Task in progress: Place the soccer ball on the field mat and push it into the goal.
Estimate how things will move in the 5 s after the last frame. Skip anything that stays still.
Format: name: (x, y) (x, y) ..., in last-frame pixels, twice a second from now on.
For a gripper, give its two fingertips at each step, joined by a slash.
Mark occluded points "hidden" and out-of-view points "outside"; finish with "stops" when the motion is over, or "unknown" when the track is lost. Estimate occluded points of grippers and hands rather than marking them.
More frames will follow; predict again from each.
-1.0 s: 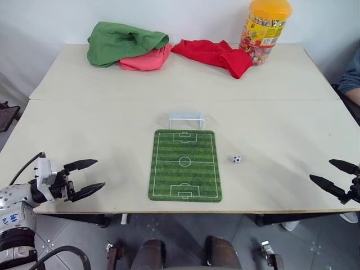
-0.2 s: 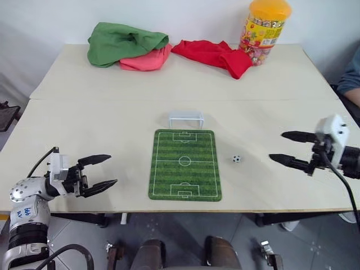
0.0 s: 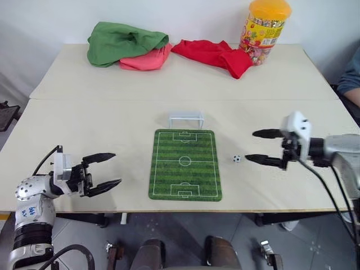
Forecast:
miniature soccer ball: (237, 159) (236, 159) (233, 157) (231, 153) (217, 150) (184, 188) (175, 189) (177, 190) (180, 191) (181, 190) (183, 189)
left gripper: (116, 155)/(121, 179) (118, 162)/(123, 188) (118, 160)/(124, 186) (118, 160)/(124, 186) (123, 165)/(127, 192) (116, 175)/(120, 202) (114, 178)/(118, 205) (114, 176)/(119, 204) (115, 174)/(119, 202) (115, 171)/(120, 198) (117, 167)/(121, 194)
right gripper: (252, 134)/(245, 156) (238, 150)/(236, 170) (233, 148)/(232, 164) (230, 147)/(229, 158) (215, 145)/(215, 155) (182, 183)/(184, 194) (173, 184)/(175, 194) (174, 183)/(179, 197) (176, 181)/(183, 200) (185, 181)/(190, 196) (189, 186)/(191, 192)

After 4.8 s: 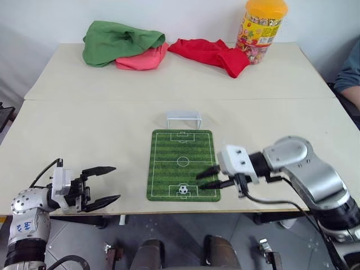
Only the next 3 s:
miniature soccer ball: (183, 190) (182, 189) (181, 189) (173, 150) (170, 119) (179, 116) (184, 116)
left gripper: (116, 168)/(120, 195) (118, 165)/(122, 191) (117, 168)/(121, 195) (116, 162)/(120, 189) (111, 148)/(117, 173) (94, 134)/(104, 155) (69, 144)/(81, 163)
right gripper: (196, 178)/(199, 187) (179, 196)/(179, 200) (176, 195)/(176, 198) (183, 160)/(183, 163) (206, 140)/(206, 143) (263, 147)/(263, 150) (273, 141)/(267, 164)

